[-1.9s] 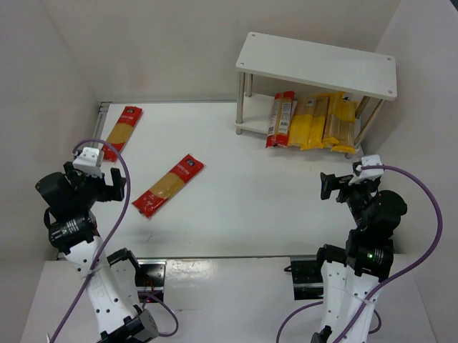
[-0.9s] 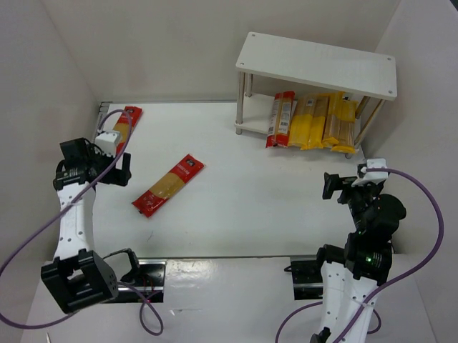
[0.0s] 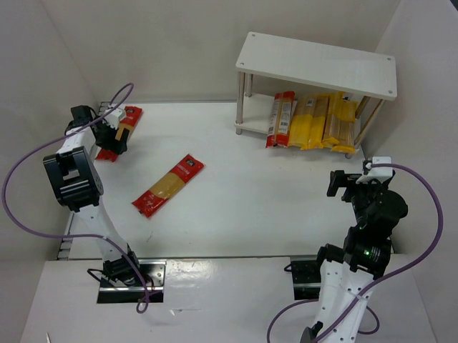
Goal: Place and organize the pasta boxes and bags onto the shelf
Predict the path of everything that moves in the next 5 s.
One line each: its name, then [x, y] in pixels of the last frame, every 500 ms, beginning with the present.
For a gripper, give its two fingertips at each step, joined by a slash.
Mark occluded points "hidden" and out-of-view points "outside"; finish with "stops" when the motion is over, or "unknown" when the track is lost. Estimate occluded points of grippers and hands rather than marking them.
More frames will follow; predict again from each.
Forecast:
red spaghetti bag: [119, 134] [119, 134] [119, 134] [121, 129] [148, 147] [171, 157] [199, 165] [216, 161] [237, 150] [247, 120] [256, 114]
robot's left gripper: [108, 140]/[126, 149] [107, 133]/[125, 142] [108, 140]/[125, 147] [114, 138]/[115, 139] [135, 151]/[137, 153] [162, 159]/[164, 161] [194, 170]/[196, 172] [208, 167]/[211, 168] [234, 158]/[237, 161] [239, 128]/[242, 131] [251, 123]/[253, 126]
robot's right gripper: [333, 171]/[364, 171] [335, 171]/[367, 172] [335, 171]/[367, 172] [335, 171]/[367, 171] [334, 171]/[366, 171] [334, 172]/[366, 171] [333, 172]/[366, 171] [333, 172]/[365, 171] [337, 171]/[369, 172] [340, 171]/[372, 173] [343, 171]/[375, 174]

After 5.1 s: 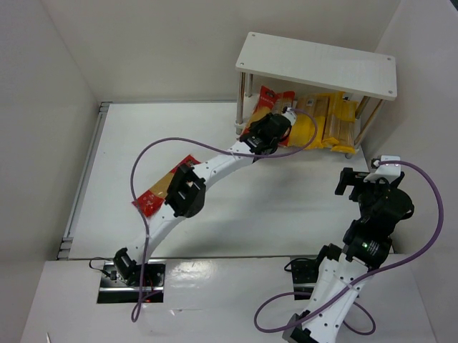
robot's left gripper: [252, 123]/[255, 125] [254, 115]/[256, 118] [256, 120]/[258, 123] [255, 107]/[264, 120] [251, 112]/[261, 128] [249, 111]/[266, 132] [201, 123]/[220, 147] [156, 167]/[177, 186] [131, 173]/[157, 184] [121, 170]/[148, 179] [119, 170]/[145, 178]
robot's right gripper: [343, 171]/[375, 174] [342, 171]/[375, 174] [342, 171]/[375, 174] [342, 171]/[374, 173] [341, 171]/[374, 173] [340, 172]/[372, 173] [337, 174]/[371, 173] [336, 174]/[370, 174] [336, 174]/[369, 173] [334, 175]/[366, 173] [332, 177]/[365, 174]

